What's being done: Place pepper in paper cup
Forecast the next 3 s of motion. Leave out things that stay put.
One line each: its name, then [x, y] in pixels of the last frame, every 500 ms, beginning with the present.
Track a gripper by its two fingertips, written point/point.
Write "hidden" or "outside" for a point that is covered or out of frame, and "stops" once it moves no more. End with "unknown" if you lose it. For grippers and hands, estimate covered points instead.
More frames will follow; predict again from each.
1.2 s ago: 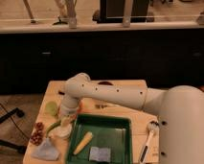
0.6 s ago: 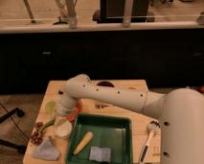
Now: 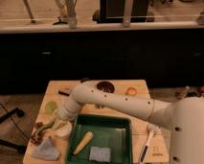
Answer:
green pepper: [44, 128] [47, 128] [50, 127] [52, 127] [54, 127] [59, 127] [62, 127]
robot's right gripper: [51, 126]/[51, 123] [53, 126]/[53, 124] [55, 126]/[55, 124] [57, 128]/[56, 122] [58, 135]/[56, 116] [59, 136]/[56, 113] [59, 135]/[56, 112]

